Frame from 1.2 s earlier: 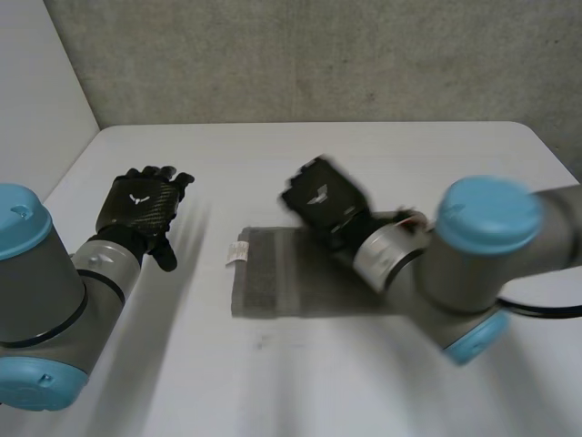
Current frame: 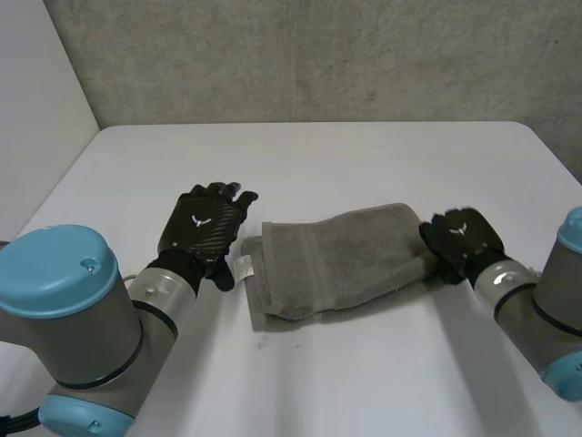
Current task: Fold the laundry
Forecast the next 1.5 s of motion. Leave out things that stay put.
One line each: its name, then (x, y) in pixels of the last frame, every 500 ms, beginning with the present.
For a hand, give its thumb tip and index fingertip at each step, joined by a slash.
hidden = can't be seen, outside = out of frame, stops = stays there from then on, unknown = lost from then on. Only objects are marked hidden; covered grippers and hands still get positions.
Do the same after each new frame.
gray towel: (335, 263) (304, 273) stops
left robot hand: (228, 288)/(256, 196) (218, 270)/(240, 176) (262, 250)/(276, 154) (272, 307)/(279, 230)
right robot hand: (435, 264)/(422, 235) (273, 290)/(253, 259) (344, 255)/(322, 171) (336, 294)/(320, 230)

